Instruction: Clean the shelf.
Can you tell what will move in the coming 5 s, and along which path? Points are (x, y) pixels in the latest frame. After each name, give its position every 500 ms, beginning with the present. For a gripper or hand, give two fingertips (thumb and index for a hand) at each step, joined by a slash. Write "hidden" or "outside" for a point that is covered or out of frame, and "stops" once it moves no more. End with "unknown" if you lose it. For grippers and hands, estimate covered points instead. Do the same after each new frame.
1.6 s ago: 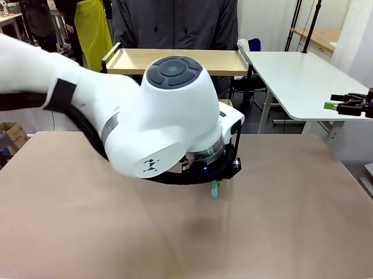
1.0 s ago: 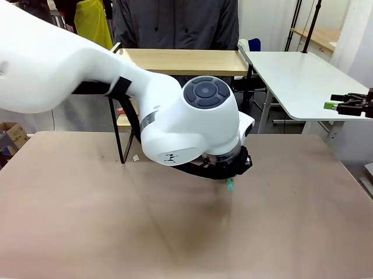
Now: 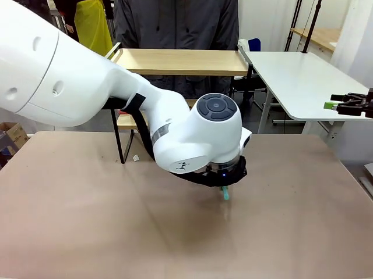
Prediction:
turquoise microfiber duster: (215, 159) (180, 158) (145, 156) (132, 155) (135, 148) (153, 152) (148, 162) (143, 173) (102, 178) (91, 179) (90, 180)
white paper scrap: (136, 158) hidden hidden hidden hidden hidden hidden (128, 159) stops
robot's left gripper: (226, 187)/(222, 188) (188, 187)/(184, 188) (135, 184)/(131, 185) (129, 182)/(125, 182) (139, 172)/(134, 173) (144, 173)/(140, 173) (133, 174)/(129, 174) (98, 192)/(95, 191) (24, 192)/(23, 188) (7, 182)/(7, 178) (7, 186)/(7, 181)

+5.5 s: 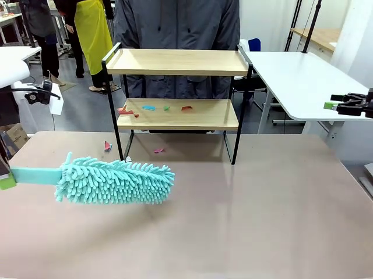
turquoise microfiber duster: (90, 180) (90, 180) (90, 180) (90, 180) (101, 173) (139, 146) (179, 114) (198, 102) (206, 101) (213, 104) (211, 109)
robot's left gripper: (7, 186)/(7, 181) (7, 186)/(7, 181) (7, 186)/(7, 181) (7, 186)/(7, 181) (14, 184)/(14, 180) (73, 160)/(72, 158) (153, 130)/(148, 129) (189, 112)/(184, 112) (209, 115)/(204, 115) (221, 133)/(216, 133) (222, 135)/(217, 135)

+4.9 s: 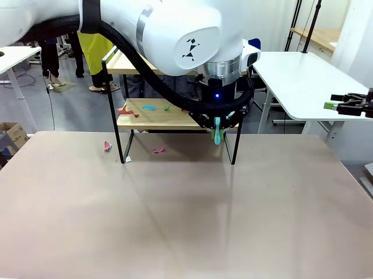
turquoise microfiber duster: (214, 109) (198, 109) (167, 109) (136, 109) (143, 104) (166, 110) (144, 137) (104, 163) (98, 166) (93, 169) (93, 169)
blue paper scrap: (149, 108) (149, 108) (132, 127) (115, 146) (108, 153) (108, 153) hidden hidden hidden (108, 153) (108, 153)
green paper scrap: (166, 108) (166, 108) (152, 125) (137, 142) (132, 149) (132, 149) hidden hidden hidden (132, 149) (132, 149)
red paper scrap: (186, 108) hidden hidden (121, 152) (121, 152) (121, 152) hidden hidden hidden (121, 152) (121, 152)
long red paper scrap: (125, 112) (125, 112) (119, 126) (112, 140) (110, 145) (110, 145) hidden hidden hidden (110, 145) (110, 145)
small red paper scrap: (136, 116) (136, 116) (129, 135) (121, 154) (118, 162) (118, 162) hidden hidden hidden hidden hidden
orange paper scrap: (124, 108) (124, 108) (125, 121) (126, 134) (127, 139) stops
robot's left gripper: (221, 136)/(217, 136) (204, 136)/(199, 136) (147, 143)/(143, 142) (117, 136)/(112, 135) (138, 128)/(133, 127) (147, 130)/(143, 129) (99, 146)/(97, 145) (24, 158)/(24, 155) (18, 157)/(19, 154) stops

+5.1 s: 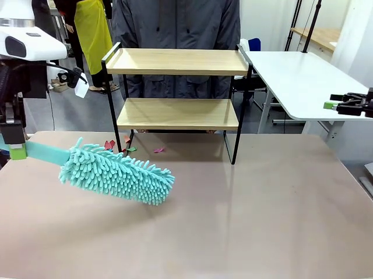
turquoise microfiber duster: (93, 169) (122, 162) (151, 151) (169, 142) stops
robot's left gripper: (19, 157)/(19, 154) (56, 158)/(56, 155) (91, 152)/(92, 149) (106, 147)/(106, 144) stops
robot's right gripper: (331, 98)/(325, 105) (312, 93)/(313, 100) (297, 101)/(305, 107) (280, 112)/(289, 117) (278, 122)/(290, 132) (260, 140)/(270, 157) (245, 135)/(253, 152) (233, 139)/(241, 154) (217, 139)/(226, 155) (212, 143)/(215, 148) (212, 144)/(214, 147)

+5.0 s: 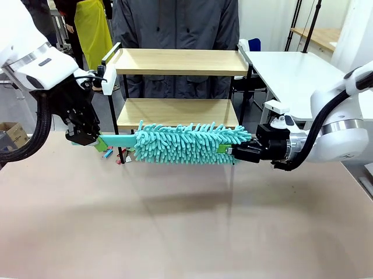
turquoise microfiber duster: (169, 143) (169, 144) (169, 141) (169, 126) (169, 110) (214, 70) (289, 13) (349, 3) (345, 40) (331, 89) (330, 88)
robot's left gripper: (104, 148)/(105, 145) (102, 153)/(106, 138) (98, 149)/(104, 126) (33, 133)/(42, 109) (4, 133)/(15, 109) (9, 132)/(19, 109) stops
robot's right gripper: (212, 144)/(214, 147) (212, 144)/(214, 147) (212, 145)/(214, 148) (212, 146)/(214, 148) (213, 139)/(214, 141) (235, 53)/(235, 56) outside outside outside/(371, 54) (349, 97)/(345, 96) (349, 96)/(344, 95)

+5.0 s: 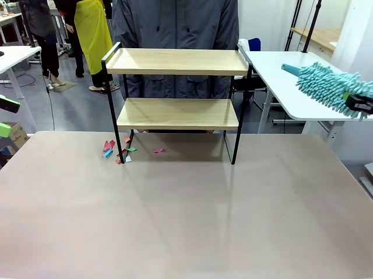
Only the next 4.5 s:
turquoise microfiber duster: (330, 88) (330, 88) (330, 88) (328, 88) (327, 87) (327, 87) (326, 89) (325, 92) (328, 92) (241, 120)
hand on the right: outside (253, 123)/(248, 128) (277, 93)/(268, 105) (302, 64)/(288, 82) (303, 65)/(289, 81) (304, 67)/(290, 81) (303, 69)/(290, 82) (302, 71)/(289, 84) (299, 76)/(291, 90) (240, 103)/(235, 106)
robot's right gripper: (349, 96)/(344, 95) (349, 96)/(344, 95) (349, 96)/(344, 95) (349, 96)/(344, 95) (351, 98)/(340, 96) outside outside outside stops

